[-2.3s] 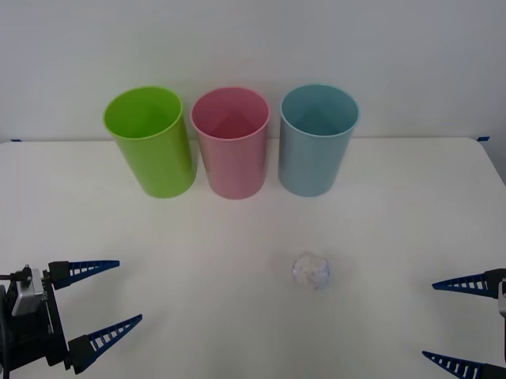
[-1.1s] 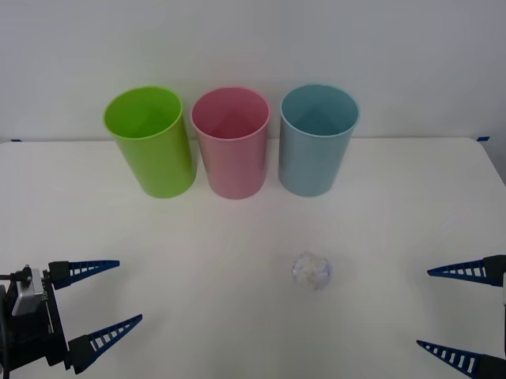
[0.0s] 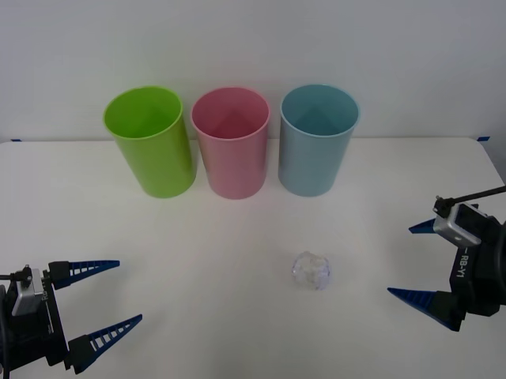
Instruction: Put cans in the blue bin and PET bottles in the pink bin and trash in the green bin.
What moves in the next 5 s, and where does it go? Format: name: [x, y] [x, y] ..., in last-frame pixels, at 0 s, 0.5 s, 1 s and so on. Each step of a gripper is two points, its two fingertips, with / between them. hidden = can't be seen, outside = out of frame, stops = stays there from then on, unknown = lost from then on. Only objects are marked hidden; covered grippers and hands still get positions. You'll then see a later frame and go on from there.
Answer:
crumpled white paper ball: [311, 271] [311, 271] [311, 271] [311, 271] [311, 271] [311, 271] [311, 271] [311, 271] [311, 271] [306, 265] [314, 238]
robot's right gripper: [395, 290]/[415, 234] [363, 282]/[380, 231] [340, 288]/[356, 240] [327, 288]/[343, 243] [316, 289]/[333, 246] [305, 286]/[323, 245] [300, 292]/[318, 251] [298, 292]/[316, 252] [304, 282]/[312, 262] [304, 273]/[307, 266] [303, 244]/[306, 236]

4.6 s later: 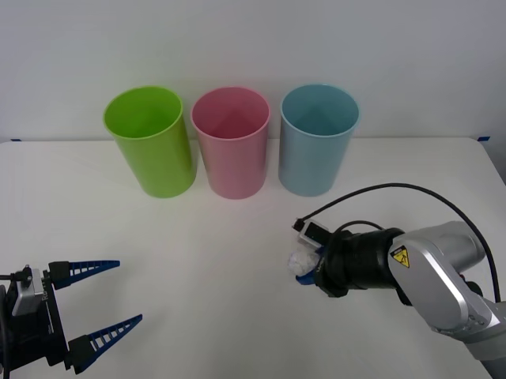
crumpled white paper ball: [305, 264] [315, 232] [306, 201] [277, 158] [223, 111] [170, 80] [141, 69] [129, 74] [134, 84] [135, 86] hidden
robot's right gripper: [300, 269]/[304, 262] [307, 236]/[311, 229] [309, 211]/[313, 204] [264, 162]/[268, 155] [214, 112]/[220, 106] [160, 82]/[167, 77] [131, 69]/[139, 65] [118, 75]/[126, 71] [128, 85]/[135, 81] [126, 87]/[133, 83] [122, 89]/[136, 81]

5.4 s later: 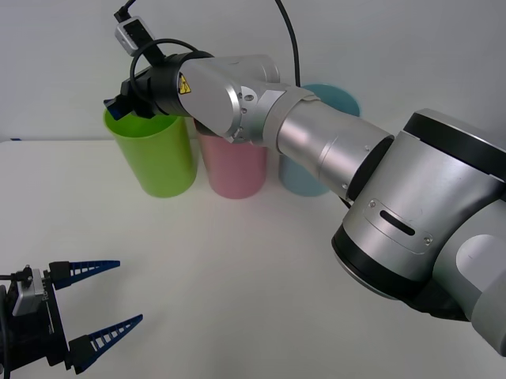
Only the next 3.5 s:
robot's right gripper: [107, 101]/[147, 76] [105, 102]/[148, 76] [96, 75]/[141, 51] [151, 81]/[190, 52] [243, 166]/[269, 123] [300, 240]/[319, 189] [328, 286]/[344, 232] [345, 299]/[359, 246]

